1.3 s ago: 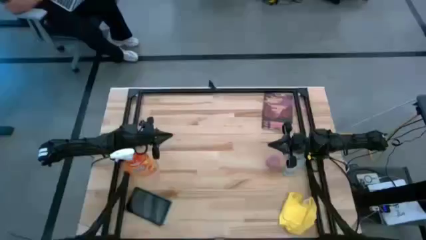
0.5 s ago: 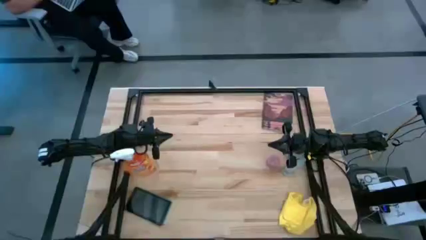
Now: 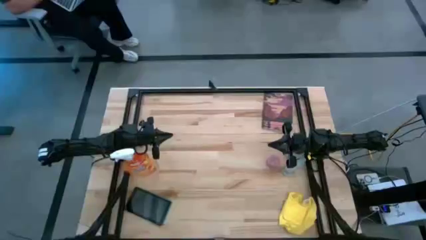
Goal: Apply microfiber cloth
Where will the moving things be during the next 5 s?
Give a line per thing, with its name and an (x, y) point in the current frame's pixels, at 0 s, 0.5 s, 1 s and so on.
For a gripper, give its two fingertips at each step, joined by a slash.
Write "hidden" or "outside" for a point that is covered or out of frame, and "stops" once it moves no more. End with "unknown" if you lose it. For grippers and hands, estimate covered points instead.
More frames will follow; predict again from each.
left gripper: (173, 135)/(173, 135) (173, 135)/(173, 135) (173, 135)/(173, 135) (173, 135)/(173, 135) (173, 133)/(173, 134) (170, 138)/(170, 139) (161, 153)/(160, 154) (151, 167)/(150, 169) (147, 172)/(146, 174) (146, 158)/(145, 163) (140, 146)/(139, 156)
right gripper: (268, 144)/(268, 145) (265, 143)/(265, 144) (263, 142)/(263, 143) (261, 141)/(261, 142) (255, 138)/(255, 139) (251, 136)/(251, 137) stops

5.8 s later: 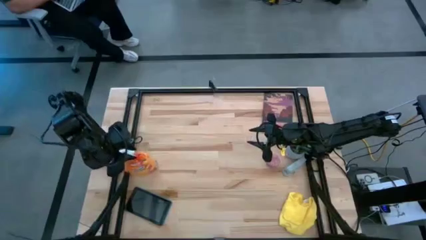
left gripper: (137, 149)/(136, 158) (128, 146)/(125, 156) (124, 144)/(120, 154) (124, 145)/(120, 155) (124, 147)/(120, 157) (125, 146)/(121, 158) (134, 144)/(131, 154) (150, 136)/(149, 145) (144, 132)/(142, 145) (136, 131)/(134, 148) (128, 139)/(124, 155)
right gripper: (249, 130)/(247, 141) (246, 130)/(243, 144) (242, 128)/(239, 144) stops

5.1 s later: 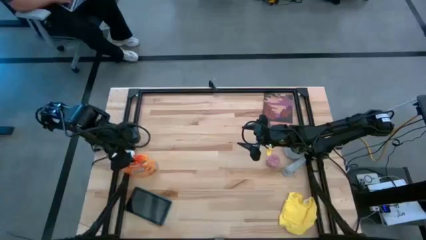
left gripper: (126, 140)/(122, 156) (118, 143)/(114, 157) (118, 146)/(114, 161) (122, 146)/(118, 161) (126, 145)/(123, 160) (142, 147)/(139, 163) (147, 149)/(145, 166) (145, 151)/(143, 167) (142, 152)/(140, 168) (138, 154)/(137, 168) (143, 152)/(141, 165)

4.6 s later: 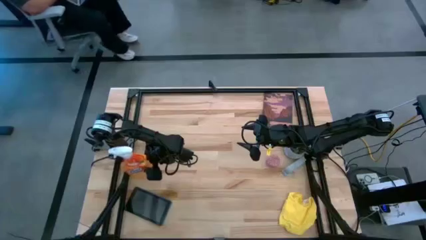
orange spray bottle: (134, 161) (142, 157) (155, 149) hidden (181, 139) (185, 138) (190, 137) stops
black tablet: (148, 206) (148, 206) (148, 206) (148, 206) (148, 206) (148, 206) (148, 206) (148, 206) (148, 206) (153, 204) (171, 196)
left gripper: (138, 154)/(136, 168) (144, 152)/(143, 164) (157, 146)/(154, 156) (175, 139)/(171, 148) (183, 137)/(177, 145) (190, 140)/(179, 145) (198, 143)/(181, 146) (181, 162)/(167, 166) (159, 185)/(148, 191) (150, 197)/(141, 205) (165, 190)/(159, 198)
right gripper: (241, 127)/(237, 143) (241, 127)/(237, 143) (241, 127)/(237, 143) (241, 127)/(237, 143) (240, 126)/(236, 142) (239, 125)/(235, 142) (238, 125)/(234, 141) (236, 135)/(233, 152) (233, 148)/(232, 165) (231, 155)/(231, 173) (230, 155)/(229, 173)

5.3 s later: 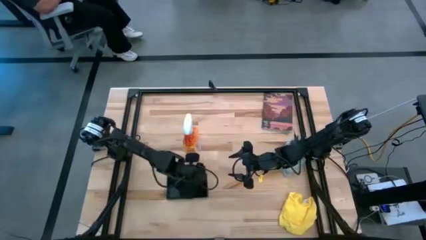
black tablet: (187, 186) (187, 186) (189, 186) (192, 185) (196, 186) (197, 186) (198, 186) (201, 185) (203, 183) (209, 176) (215, 172)
left gripper: (180, 183)/(176, 191) (186, 181)/(186, 193) (183, 185)/(183, 194) (185, 185)/(185, 192) (186, 185)/(186, 191) (187, 186)/(187, 191) (188, 186)/(188, 190) (189, 184)/(189, 188) (191, 182)/(191, 187) (191, 177)/(190, 184) (187, 171)/(188, 179)
right gripper: (228, 157)/(228, 175) (215, 168)/(214, 185) (206, 173)/(207, 188) (206, 179)/(206, 192) (210, 183)/(210, 193) (212, 187)/(211, 193) (213, 189)/(212, 193) (213, 190)/(212, 194) (215, 187)/(214, 191) (219, 180)/(218, 184) (226, 175)/(226, 178)

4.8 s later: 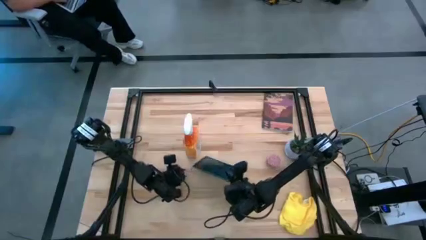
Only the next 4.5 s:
black tablet: (214, 169) (216, 175) (215, 175) (214, 175) (213, 175) (215, 181) (212, 175) (205, 175) stops
left gripper: (184, 170)/(186, 179) (190, 173)/(191, 180) (190, 173)/(191, 179) (191, 172)/(191, 177) (192, 172)/(191, 176) (191, 171)/(192, 176) (192, 170)/(192, 177) (193, 172)/(195, 178) (193, 171)/(194, 176) (193, 171)/(192, 174)
right gripper: (227, 173)/(226, 177) (226, 177)/(226, 181) (228, 180)/(228, 183) (230, 182)/(229, 185) (232, 185)/(231, 187) (232, 185)/(232, 189) (224, 178)/(224, 181) (220, 179)/(220, 183) (218, 180)/(219, 183) (216, 181)/(217, 184)

